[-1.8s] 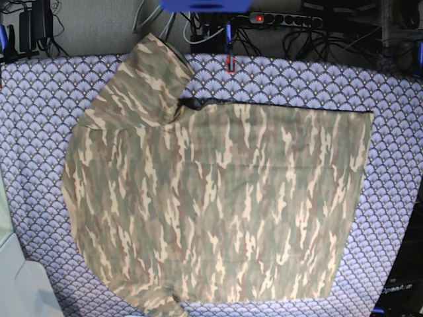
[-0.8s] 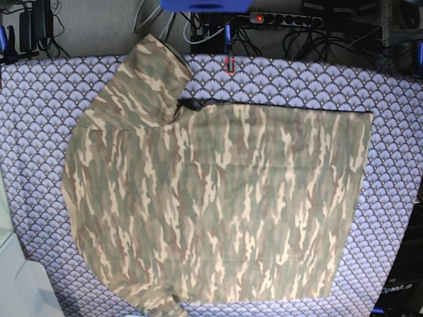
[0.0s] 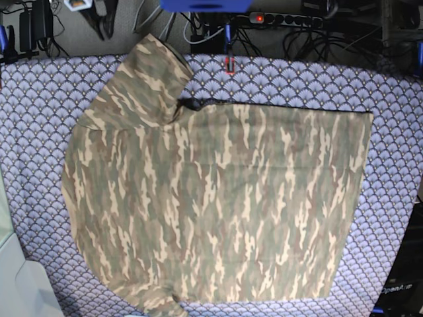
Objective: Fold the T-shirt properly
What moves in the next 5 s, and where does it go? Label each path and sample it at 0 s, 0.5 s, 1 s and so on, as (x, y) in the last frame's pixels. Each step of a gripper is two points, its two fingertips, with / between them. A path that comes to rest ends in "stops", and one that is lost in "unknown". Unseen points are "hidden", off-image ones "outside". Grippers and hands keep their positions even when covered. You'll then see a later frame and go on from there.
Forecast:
robot's left gripper: (325, 18)/(324, 18) (329, 45)/(328, 45) (357, 56)/(339, 57) (358, 57)/(339, 58) (357, 56)/(339, 58) (358, 56)/(339, 58) (365, 67)/(347, 69) (362, 88)/(341, 91) (376, 107)/(363, 119) (373, 113)/(362, 127) (358, 122)/(347, 134)
robot's right gripper: (112, 40)/(109, 40) (123, 81)/(116, 81) (125, 91)/(120, 90) (127, 81)/(119, 78) (122, 74)/(115, 69) (129, 74)/(122, 70) (135, 73)/(134, 73) (134, 74)/(134, 74) (134, 78)/(134, 78) stops

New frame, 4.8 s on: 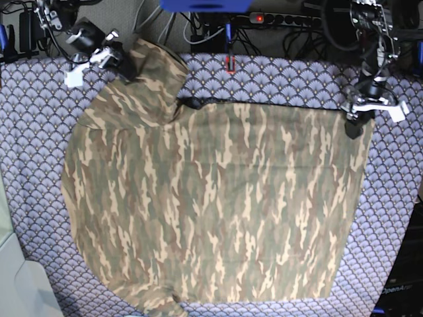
camouflage T-shirt: (208, 192) (209, 190) (211, 188) (216, 178) (218, 176) (217, 179) (217, 191) (217, 203) (217, 214) stops
robot's left gripper: (360, 121)/(348, 134) (350, 123)/(350, 123) (357, 104)/(357, 105) (364, 91)/(364, 91) (359, 89)/(358, 89) (363, 123)/(363, 124) (366, 165)/(365, 165) (372, 171)/(371, 171) (363, 183)/(362, 183) (351, 205)/(350, 205) (355, 209)/(354, 209)
robot's right gripper: (133, 79)/(133, 79) (133, 80)/(132, 79) (125, 85)/(125, 85) (119, 72)/(119, 72) (120, 63)/(120, 63) (127, 103)/(127, 103) (121, 152)/(120, 152) (122, 179)/(121, 179) (117, 205)/(117, 205) (103, 208)/(103, 209) (110, 214)/(109, 214)

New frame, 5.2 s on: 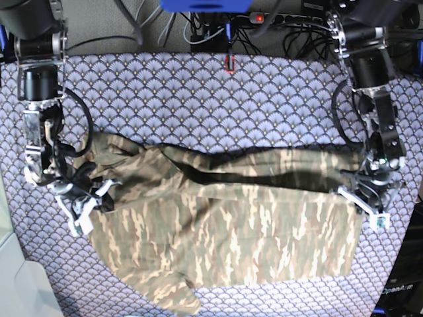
robot's left gripper: (358, 208)/(357, 208) (358, 209)/(357, 209) (366, 208)/(349, 209) (369, 193)/(343, 193) (372, 152)/(347, 154) (368, 141)/(344, 144) (383, 139)/(361, 144) (380, 149)/(359, 156) (381, 147)/(362, 156) (378, 152)/(359, 162) (366, 161)/(365, 162)
robot's right gripper: (112, 209)/(112, 209) (119, 209)/(118, 209) (118, 209)/(117, 209) (101, 197)/(88, 200) (102, 151)/(88, 158) (104, 136)/(90, 143) (110, 143)/(96, 150) stops

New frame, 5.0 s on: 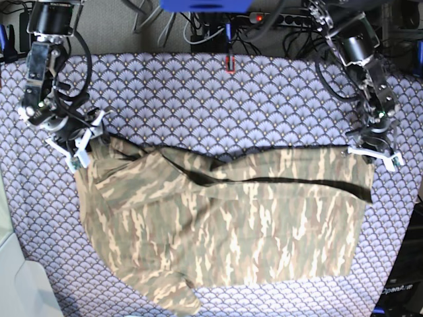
camouflage T-shirt: (216, 217) (218, 206) (221, 195) (223, 185) (222, 168) (222, 158) stops
robot's left gripper: (366, 161)/(365, 162) (371, 159)/(370, 160) (375, 149)/(374, 149) (385, 131)/(384, 131) (375, 100)/(373, 100) (378, 95)/(376, 94) (382, 94)/(369, 93) (388, 92)/(359, 90) (390, 91)/(358, 90) stops
robot's right gripper: (109, 141)/(95, 147) (100, 142)/(99, 143) (90, 124)/(89, 124) (92, 100)/(90, 101) (96, 71)/(95, 71) (79, 75)/(77, 76) (81, 69)/(71, 75) (60, 79)/(38, 86) (122, 65)/(98, 76) (145, 47)/(121, 60) (146, 59)/(122, 70)

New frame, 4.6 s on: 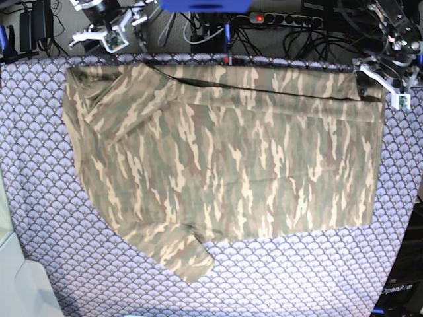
robot's left gripper: (389, 92)/(357, 91) (389, 94)/(357, 92) (389, 94)/(357, 92) (389, 94)/(357, 92) (389, 94)/(357, 93) (389, 94)/(357, 93) (389, 94)/(357, 93) (389, 95)/(357, 93) (389, 94)/(357, 93) (390, 95)/(358, 93) (403, 111)/(368, 108)
robot's right gripper: (147, 50)/(122, 63) (146, 65)/(121, 76) (143, 67)/(119, 73) (139, 68)/(116, 73) (152, 66)/(129, 72) (146, 79)/(141, 80) (144, 100)/(143, 101) (164, 125)/(163, 126) (168, 142)/(167, 143) (176, 135)/(164, 143) (166, 130)/(149, 142)

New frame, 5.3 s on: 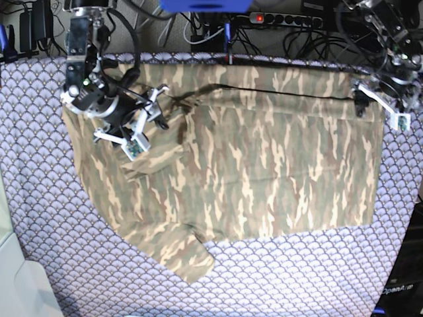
robot's left gripper: (388, 112)/(355, 111) (383, 89)/(352, 97) (391, 91)/(359, 97) (375, 94)/(344, 103) (367, 104)/(337, 114) (371, 149)/(342, 162) (374, 129)/(346, 143) (377, 114)/(376, 114) (381, 78)/(370, 81) (419, 106)/(397, 113) (402, 193)/(379, 196)
robot's right gripper: (166, 126)/(149, 138) (165, 124)/(148, 136) (165, 124)/(148, 135) (165, 123)/(148, 135) (163, 120)/(146, 132) (164, 113)/(147, 125) (153, 109)/(139, 120) (177, 92)/(176, 93) (94, 102)/(90, 104) (83, 144)/(64, 152) (85, 211)/(69, 215)

